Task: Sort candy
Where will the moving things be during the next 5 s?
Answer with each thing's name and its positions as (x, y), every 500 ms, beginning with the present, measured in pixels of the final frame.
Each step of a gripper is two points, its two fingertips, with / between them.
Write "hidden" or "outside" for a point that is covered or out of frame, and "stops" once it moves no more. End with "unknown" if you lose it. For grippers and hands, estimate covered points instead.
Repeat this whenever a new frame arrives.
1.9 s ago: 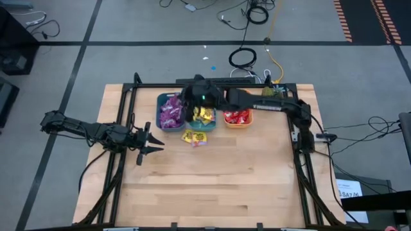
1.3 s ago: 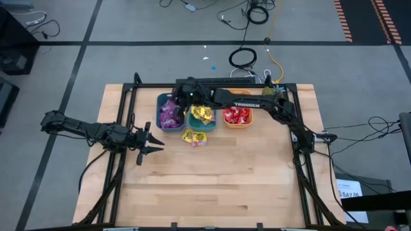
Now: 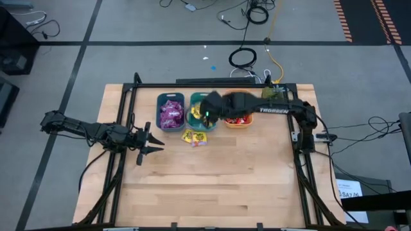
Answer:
robot's left gripper: (165, 145)/(164, 149) (165, 145)/(164, 149) (165, 141)/(165, 145) (164, 134)/(165, 141) (165, 130)/(167, 138) (180, 127)/(185, 136) (192, 132)/(199, 140) (191, 140)/(199, 145) (191, 136)/(200, 138) (190, 141)/(196, 143) (190, 142)/(191, 142)
robot's right gripper: (211, 111)/(218, 106) (215, 130)/(222, 126) (220, 152)/(226, 145) (229, 156)/(234, 150) (256, 150)/(259, 144) (253, 150)/(254, 143) (256, 146)/(256, 139) (259, 142)/(259, 135) stops

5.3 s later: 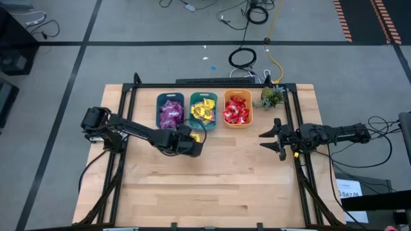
yellow candy packet: (194, 139) (196, 141) (197, 141) (201, 138) (204, 133) (205, 127) (205, 122) stops
robot's left gripper: (190, 140)/(191, 140) (193, 142)/(194, 142) (192, 142)/(194, 143) (194, 143)/(194, 143) (198, 124)/(198, 124) (202, 105)/(202, 106) (199, 100)/(200, 101) (195, 112)/(197, 113) (192, 133)/(195, 134) (192, 127)/(195, 128) (185, 120)/(189, 122)

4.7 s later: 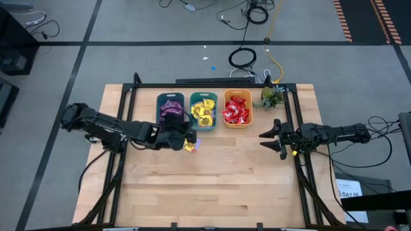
yellow candy packet: (191, 144) (191, 144) (191, 144) (191, 144) (194, 146) (199, 147) (201, 132) (201, 117) stops
robot's left gripper: (190, 122)/(193, 123) (185, 120)/(190, 122) (194, 125)/(199, 127) (197, 139)/(202, 142) (196, 149)/(200, 151) (206, 151)/(206, 151) (214, 138)/(214, 138) (210, 112)/(210, 112) (201, 99)/(203, 101) (198, 99)/(201, 102) (194, 106)/(196, 109)

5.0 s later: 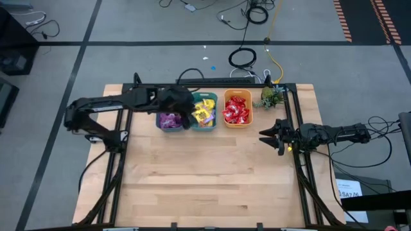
robot's left gripper: (194, 106)/(196, 109) (184, 123)/(184, 126) (168, 127)/(168, 130) (165, 133)/(164, 136) (162, 128)/(162, 131) stops

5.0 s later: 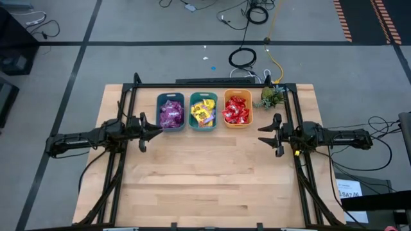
robot's left gripper: (163, 128)/(163, 131) (161, 120)/(162, 123) stops

